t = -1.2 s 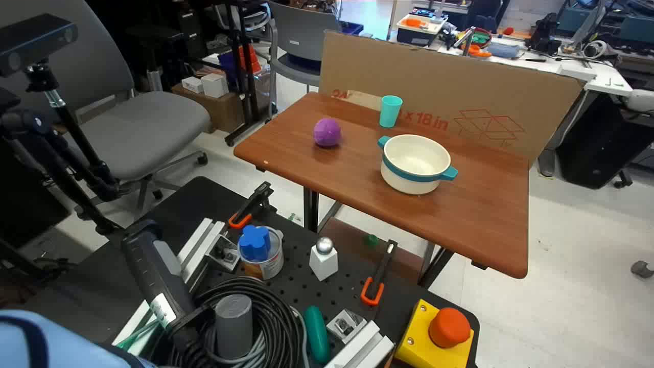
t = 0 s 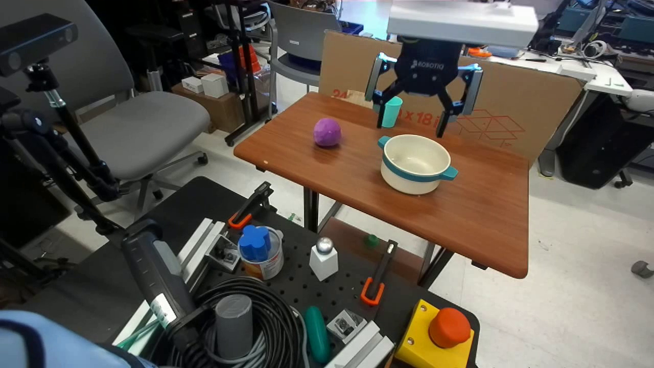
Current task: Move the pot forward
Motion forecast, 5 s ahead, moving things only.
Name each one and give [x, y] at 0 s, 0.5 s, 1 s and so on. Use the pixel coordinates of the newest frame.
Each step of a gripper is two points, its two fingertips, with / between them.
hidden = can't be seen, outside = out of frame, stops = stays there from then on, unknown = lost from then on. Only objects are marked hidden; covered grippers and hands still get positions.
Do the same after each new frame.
cream pot with teal handles: [416, 164] [416, 164] [422, 164] [430, 163] [467, 135] [494, 123] [516, 117] [505, 135] [497, 148] stops
gripper: [436, 135]/[382, 128] [433, 153]/[385, 154] [420, 168]/[379, 169] [409, 169]/[393, 169] [424, 142]/[421, 142] [484, 109]/[480, 109] [478, 116]/[475, 116] [471, 132]/[468, 132] [465, 145]/[462, 145] [475, 136]/[458, 134] [506, 76]/[463, 77]

